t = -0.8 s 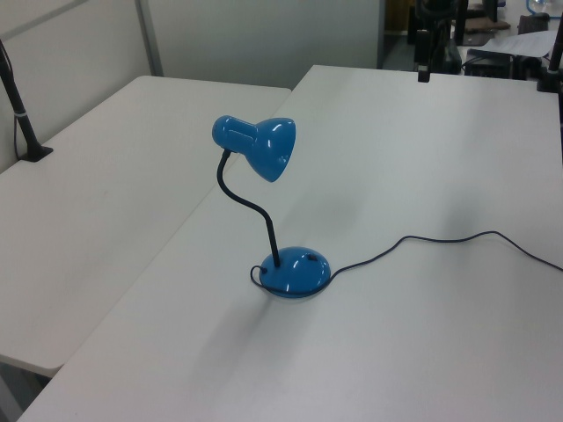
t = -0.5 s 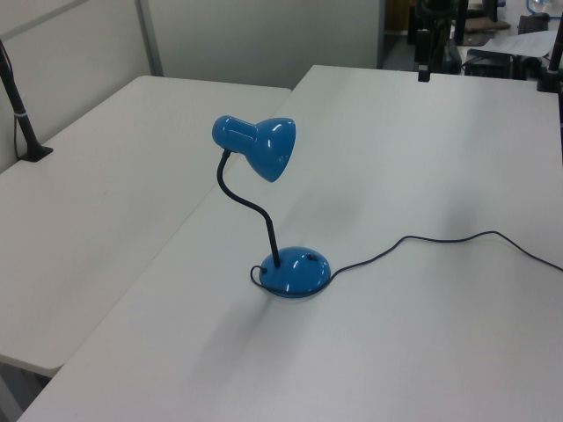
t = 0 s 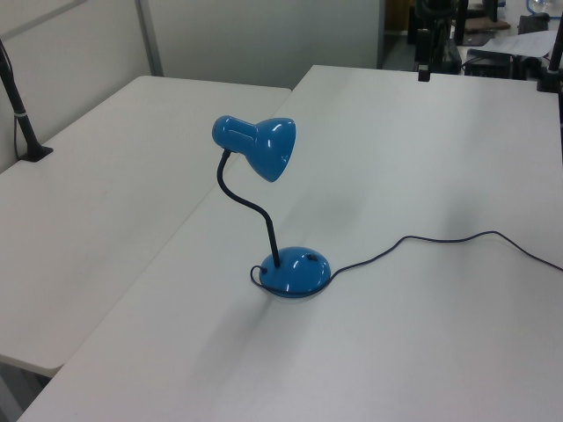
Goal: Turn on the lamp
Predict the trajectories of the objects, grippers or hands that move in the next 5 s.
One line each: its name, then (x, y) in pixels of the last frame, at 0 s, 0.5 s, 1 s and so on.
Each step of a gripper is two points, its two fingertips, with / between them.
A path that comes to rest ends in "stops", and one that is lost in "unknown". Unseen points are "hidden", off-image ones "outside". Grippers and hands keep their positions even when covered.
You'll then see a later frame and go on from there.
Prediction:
gripper: (437, 65)/(425, 80) (437, 65)/(425, 81) (434, 70)/(427, 83) (415, 97)/(415, 98) (376, 142)/(376, 142) (357, 207)/(357, 208) (338, 239)/(338, 239) (319, 245)/(319, 245) (309, 254)/(309, 254) stops

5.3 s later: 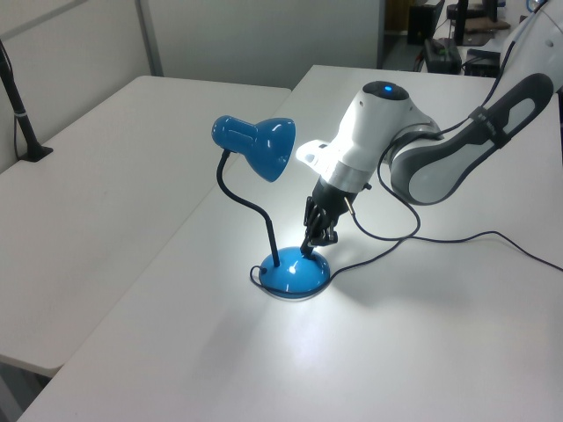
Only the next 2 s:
gripper: (305, 252)/(306, 252) (352, 228)/(352, 228) (403, 176)/(403, 177) (413, 125)/(413, 125) (421, 93)/(419, 95)

